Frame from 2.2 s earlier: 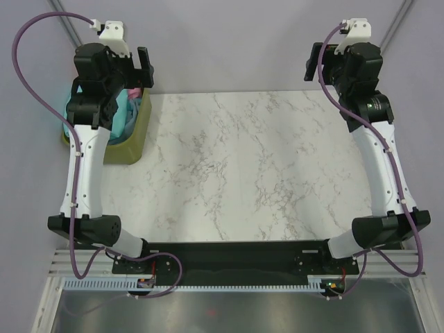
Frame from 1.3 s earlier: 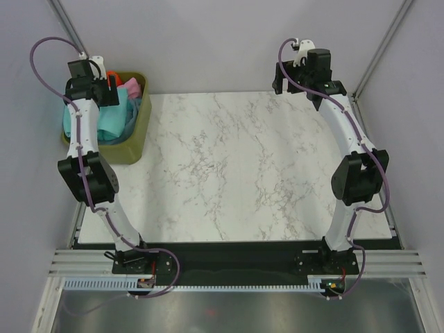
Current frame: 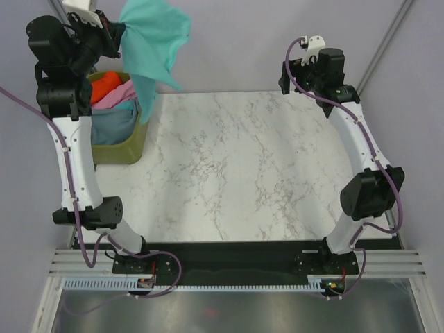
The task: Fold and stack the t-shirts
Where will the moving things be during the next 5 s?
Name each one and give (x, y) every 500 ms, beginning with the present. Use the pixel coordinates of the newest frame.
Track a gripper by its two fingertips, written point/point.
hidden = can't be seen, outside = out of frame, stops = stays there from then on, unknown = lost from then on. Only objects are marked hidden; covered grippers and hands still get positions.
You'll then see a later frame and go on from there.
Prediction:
teal t-shirt: (153, 46) (180, 109) (207, 169) stops
robot's left gripper: (123, 24)/(123, 24) (155, 90)/(172, 95) (123, 102)/(147, 107) (108, 121)/(133, 122) (109, 118)/(133, 119) (112, 118)/(136, 119) (111, 121)/(135, 122) (111, 123)/(135, 124) (111, 123)/(135, 125) (114, 125)/(137, 126) (116, 126)/(138, 127)
robot's right gripper: (280, 82)/(303, 76) (297, 86)/(324, 77) (259, 128)/(276, 119) (239, 156)/(250, 150) (237, 158)/(250, 152) (242, 163)/(252, 158) (248, 157)/(248, 157) (254, 103)/(256, 101) (252, 158)/(264, 149) (246, 167)/(258, 162) (243, 166)/(254, 162)

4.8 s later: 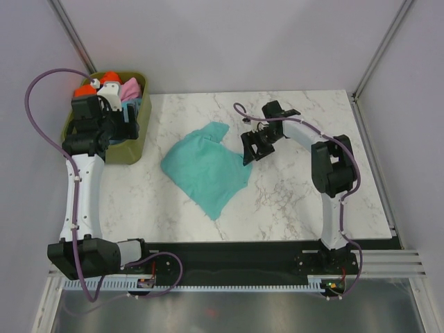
teal t-shirt: (207, 169) (207, 169) (214, 162) (236, 141) (266, 112) (251, 129) (254, 133) (267, 127) (270, 139) stops
robot's left gripper: (115, 126)/(138, 127) (115, 126)/(138, 127) (116, 127)/(138, 128) (121, 127)/(143, 128) (135, 129)/(154, 130) (143, 132)/(162, 135) (171, 153)/(186, 158) (216, 142)/(227, 146) (217, 142)/(229, 146) (221, 134)/(233, 141) (232, 136)/(232, 136)
robot's right gripper: (244, 164)/(255, 160) (242, 165)/(249, 162) (243, 163)/(243, 163) (258, 102)/(258, 102) (282, 35)/(282, 35) (228, 65)/(228, 65) (266, 63)/(266, 63) (272, 75)/(272, 75) (274, 100)/(274, 100) (274, 109)/(274, 109) (275, 114)/(275, 114)

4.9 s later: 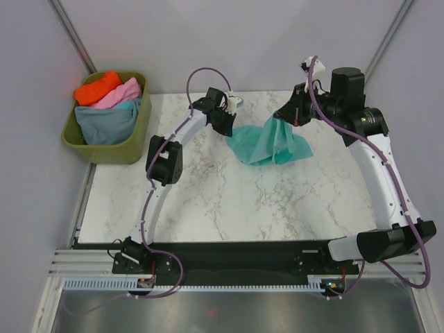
teal t-shirt: (269, 143) (257, 129) (249, 118) (242, 153) (239, 169) (239, 169) (239, 169) (239, 169) (239, 168) (239, 166) (241, 159)
robot's left gripper: (231, 135)/(232, 136) (226, 128)/(226, 128) (213, 85)/(213, 85) (188, 133)/(205, 147) (204, 134)/(218, 141) (185, 141)/(199, 146) (179, 150)/(195, 155) (176, 159)/(191, 164) (182, 150)/(194, 153) (188, 155)/(195, 157) (194, 141)/(194, 141)
robot's right gripper: (275, 114)/(275, 114) (274, 110)/(274, 110) (285, 83)/(285, 83) (275, 140)/(288, 138) (269, 139)/(282, 141) (263, 123)/(275, 124) (247, 124)/(256, 124) (247, 122)/(247, 122) (249, 119)/(249, 119) (250, 114)/(250, 114) (256, 112)/(256, 112)

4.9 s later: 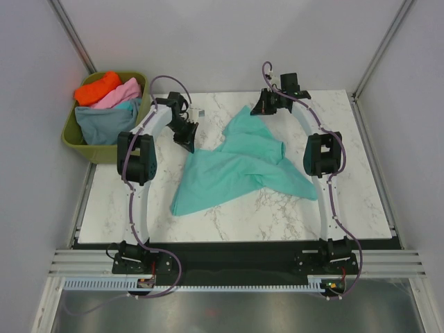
teal t-shirt: (239, 165) (250, 141) (241, 146) (235, 150) (235, 151) (235, 151) (234, 148) (234, 129) (243, 107) (265, 123) (270, 158)
robot's left gripper: (193, 152)/(193, 152) (190, 133)/(190, 133) (179, 152)/(190, 154) (172, 130)/(183, 132) (171, 120)/(182, 122) (178, 122)/(182, 123) (181, 123)/(181, 123) (172, 88)/(172, 88) (161, 72)/(161, 72) (142, 78)/(142, 78) (128, 98)/(128, 98)
robot's right gripper: (252, 114)/(252, 114) (279, 86)/(279, 86) (272, 88)/(272, 88) (270, 95)/(270, 95) (265, 105)/(265, 105) (264, 105)/(264, 105) (264, 106)/(264, 106) (299, 80)/(299, 80) (327, 50)/(327, 50) (382, 59)/(382, 59) (441, 97)/(441, 97)

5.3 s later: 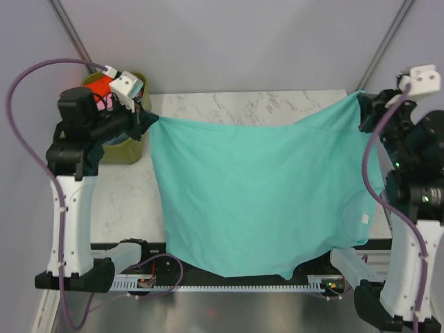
teal t-shirt: (264, 190) (255, 185) (254, 166) (252, 154) (252, 155) (253, 160) (255, 166) (255, 170) stops
robot's left gripper: (157, 115)/(157, 115) (181, 127)/(181, 127) (181, 115)/(181, 115) (180, 106)/(180, 106) (179, 101)/(179, 101) (180, 117)/(180, 117) (179, 128)/(179, 128) (180, 140)/(180, 140) (177, 142)/(183, 144) (175, 134)/(185, 138) (183, 143)/(192, 146)
robot's right gripper: (360, 93)/(360, 93) (306, 113)/(306, 113) (300, 98)/(300, 98) (299, 99)/(299, 99) (309, 96)/(309, 96) (312, 107)/(312, 107) (313, 116)/(313, 116) (311, 126)/(311, 126) (307, 136)/(308, 136) (303, 124)/(310, 123) (299, 135)/(304, 136)

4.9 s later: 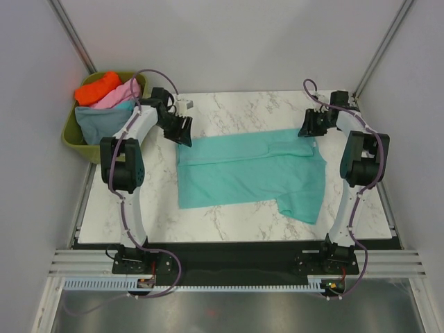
teal t-shirt: (255, 171) (253, 173) (253, 173) (253, 173) (253, 173) (253, 173) (253, 176) (253, 176) (253, 175) (253, 165) (253, 157)
robot's left gripper: (182, 143)/(191, 146) (188, 149)/(196, 151) (191, 151)/(199, 151) (191, 155)/(199, 155) (191, 156)/(199, 156) (191, 156)/(199, 156) (191, 154)/(200, 154) (192, 153)/(200, 153) (189, 153)/(198, 153) (188, 143)/(199, 144) (185, 135)/(198, 139)
robot's right gripper: (299, 135)/(304, 136) (298, 148)/(302, 148) (300, 156)/(304, 156) (290, 139)/(293, 139) (268, 145)/(272, 144) (269, 148)/(273, 148) (270, 167)/(274, 166) (272, 162)/(276, 161) (280, 150)/(285, 149) (278, 137)/(283, 137) (275, 132)/(281, 131)

